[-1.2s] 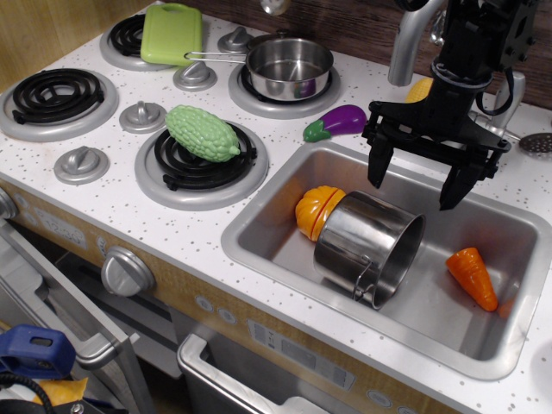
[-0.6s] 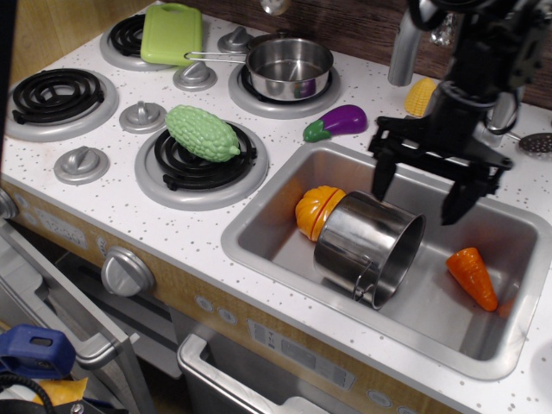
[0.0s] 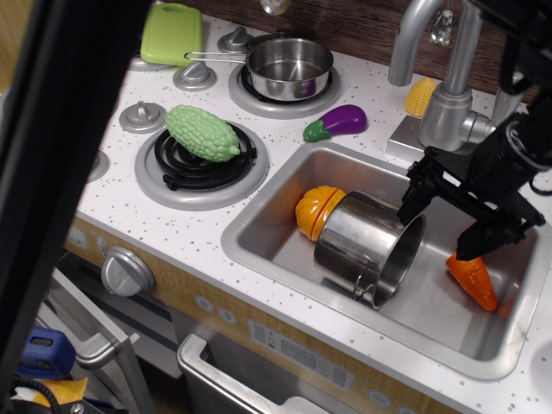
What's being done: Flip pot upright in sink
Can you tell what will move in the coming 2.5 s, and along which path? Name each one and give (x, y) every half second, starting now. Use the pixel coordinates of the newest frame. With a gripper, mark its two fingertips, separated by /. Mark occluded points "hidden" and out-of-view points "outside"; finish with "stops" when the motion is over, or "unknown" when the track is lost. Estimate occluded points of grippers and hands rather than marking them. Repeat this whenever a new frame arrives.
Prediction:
steel pot: (369, 248) (368, 249) (364, 248) (378, 250) (410, 255) (396, 260)
black robot gripper: (403, 223)/(461, 259) (382, 219)/(431, 260) (347, 217)/(385, 256) (340, 223)/(368, 246) (352, 241)/(374, 244) (340, 244)/(364, 254)

